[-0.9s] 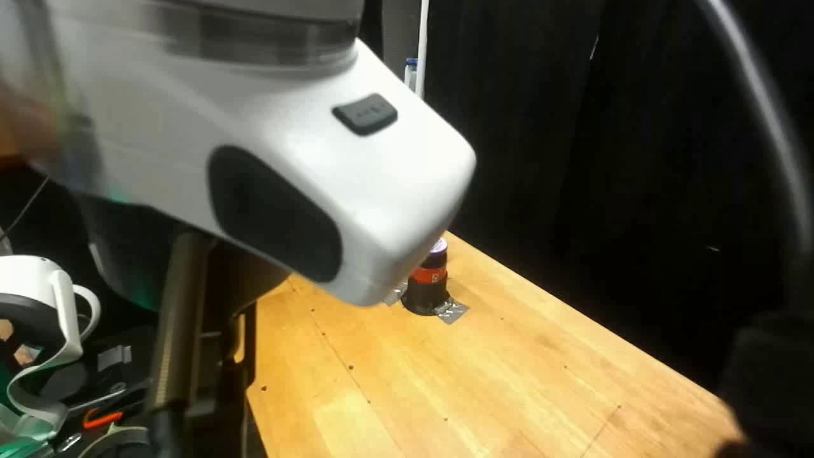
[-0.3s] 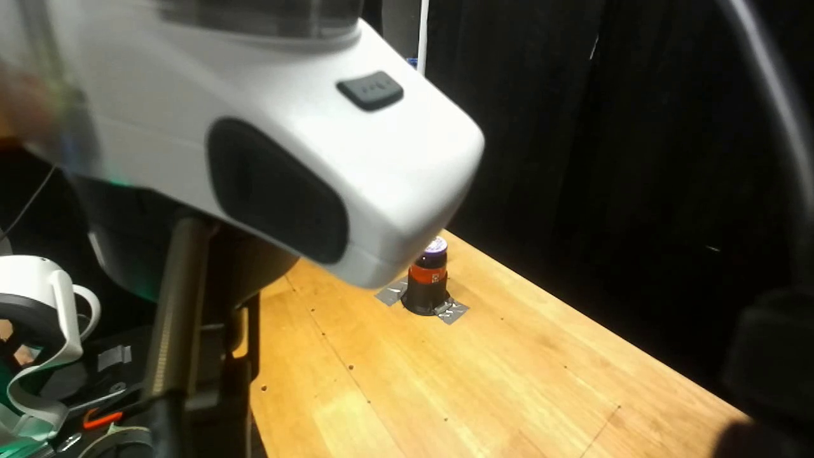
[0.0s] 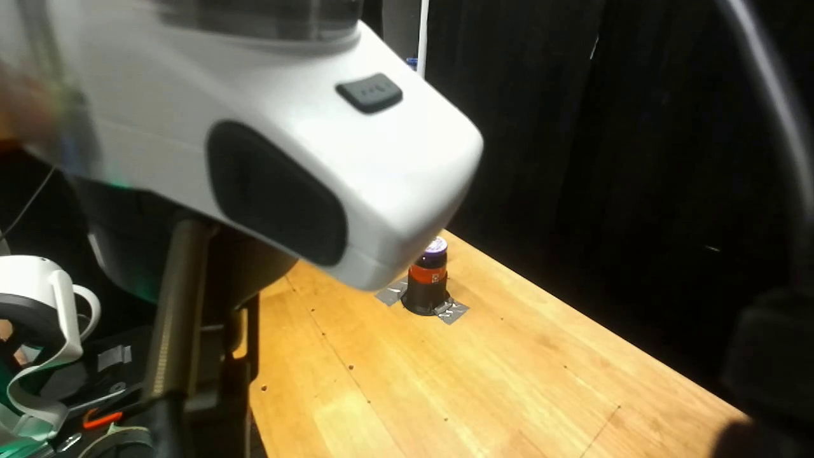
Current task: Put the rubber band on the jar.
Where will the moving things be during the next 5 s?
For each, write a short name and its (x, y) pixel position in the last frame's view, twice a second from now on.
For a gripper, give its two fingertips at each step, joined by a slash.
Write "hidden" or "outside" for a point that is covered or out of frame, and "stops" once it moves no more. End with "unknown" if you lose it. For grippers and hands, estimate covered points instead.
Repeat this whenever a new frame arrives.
thin rubber band: hidden (287, 238) (324, 222) (383, 210) (416, 215) (431, 225) (440, 239) (443, 251) hidden hidden hidden
black robot gripper: outside (299, 268)/(276, 225) (337, 246)/(310, 214) (398, 228)/(367, 207) (431, 232)/(399, 212) (445, 242)/(416, 221) (454, 257)/(424, 234) (456, 269)/(427, 246) (451, 277)/(424, 254) (444, 283)/(418, 260) (436, 288)/(412, 266)

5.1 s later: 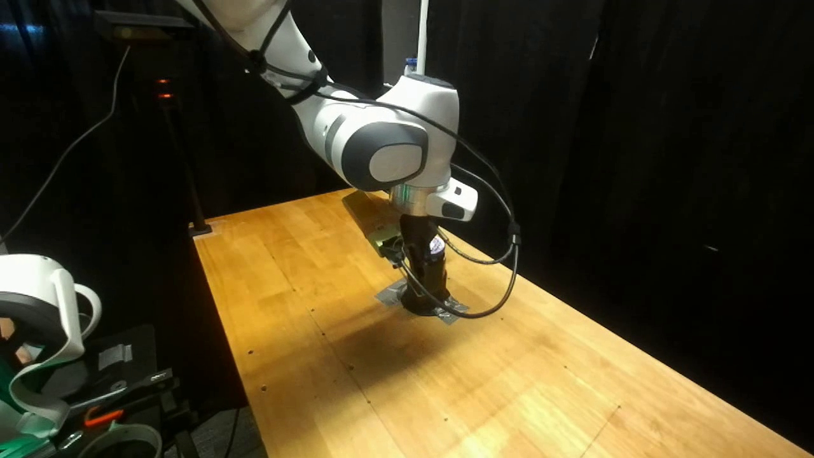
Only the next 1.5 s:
black robot gripper: (434, 290)/(411, 267) (431, 259)/(405, 238) (428, 228)/(400, 209) (426, 200)/(394, 182)

